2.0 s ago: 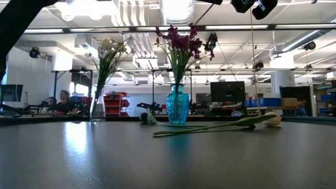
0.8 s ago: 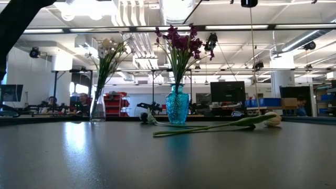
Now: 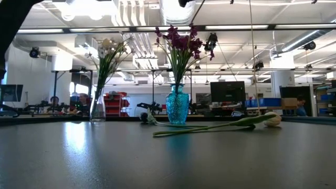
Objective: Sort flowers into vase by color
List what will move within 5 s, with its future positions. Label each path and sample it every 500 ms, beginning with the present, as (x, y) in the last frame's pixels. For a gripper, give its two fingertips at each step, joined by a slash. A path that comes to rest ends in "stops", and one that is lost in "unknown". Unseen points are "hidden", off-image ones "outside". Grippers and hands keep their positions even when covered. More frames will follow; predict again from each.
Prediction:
dark purple tulip: (201, 6) (190, 7) (177, 5) (178, 5) (178, 6) (179, 6) (180, 7) (178, 8) (177, 9) (180, 9) (183, 9)
robot's left gripper: outside outside outside outside outside outside outside (164, 9)/(165, 4) (145, 8)/(147, 3) (146, 10)/(147, 6) (146, 11)/(147, 7)
robot's right gripper: outside outside outside outside outside outside outside outside (171, 6)/(171, 6) (172, 4)/(172, 5) outside

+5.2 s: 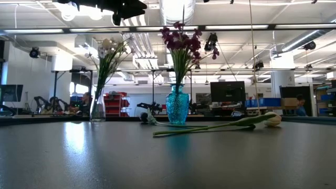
dark purple tulip: (184, 9) (179, 13) (186, 18) (212, 22) (207, 28) (203, 33) (199, 39) (194, 48) (191, 55) (192, 59) (193, 59)
robot's right gripper: outside (174, 12)/(174, 12) (175, 8)/(175, 8) (205, 5)/(205, 5) (210, 20)/(210, 20) (205, 24)/(205, 24) (198, 31)/(198, 31) (194, 39)/(194, 39) (189, 49)/(189, 50) (195, 42)/(196, 48) (200, 51)/(200, 53)

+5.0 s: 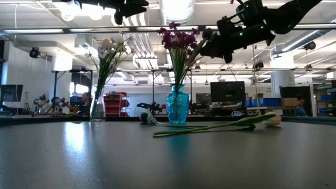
cream white tulip: (229, 124) (229, 124) (229, 124) (229, 124) (229, 124) (229, 124) (229, 124) (229, 124) (237, 119) (246, 113) (258, 91)
robot's left gripper: (147, 9)/(149, 4) (149, 7)/(151, 4) (152, 7)/(152, 6) (154, 7)/(154, 7) (153, 9)/(153, 9) (167, 23)/(167, 23) (208, 70)/(208, 70) (216, 106)/(217, 105) (218, 122)/(225, 121) (227, 133)/(230, 134) (250, 95)/(250, 95)
robot's right gripper: (200, 51)/(200, 53) (205, 43)/(205, 43) (212, 14)/(213, 15) (201, 30)/(201, 30) (207, 6)/(207, 6) (229, 2)/(229, 2) outside outside stops

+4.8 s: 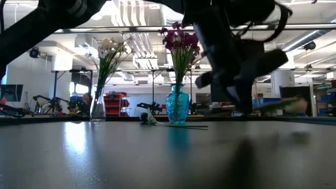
cream white tulip: (252, 109) (252, 75) (239, 51) (175, 36) (110, 20) (96, 28) (90, 37) (95, 46) (97, 56) (93, 63) (89, 65)
robot's left gripper: (245, 113)/(245, 113) (254, 70)/(254, 70) (236, 58)/(236, 58) (160, 19)/(160, 19) (114, 23)/(114, 23) (95, 25)/(95, 25) (92, 33)/(92, 33) (98, 46)/(98, 46) (98, 54)/(98, 54) (94, 62)/(95, 62) (94, 61)/(97, 61)

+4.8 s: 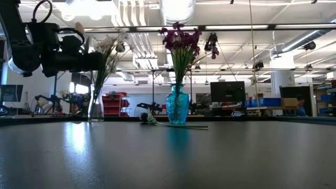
robot's left gripper: (93, 62)/(96, 62) (94, 58)/(98, 57) (91, 61)/(95, 61) (89, 58)/(93, 58) (76, 44)/(80, 44) (72, 26)/(73, 23) (69, 11)/(70, 9) (99, 15)/(100, 13) (123, 17)/(123, 17) (140, 67)/(140, 67) (153, 99)/(155, 99)

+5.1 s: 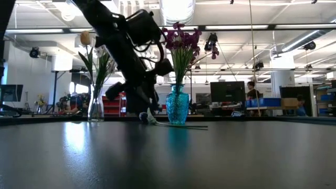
dark tulip with pale leaves: (165, 122) (165, 122) (164, 122) (158, 119) (145, 117) (148, 122) (149, 121) (149, 83) (154, 68) (160, 53) (166, 42)
robot's left gripper: (152, 105)/(155, 104) (143, 122)/(154, 118) (145, 124)/(155, 120) (147, 120)/(148, 120) (139, 109)/(141, 108) (133, 121)/(144, 117) (138, 123)/(143, 122) (148, 85)/(148, 85) (155, 42)/(155, 42) (164, 35)/(164, 35) (169, 39)/(169, 39)

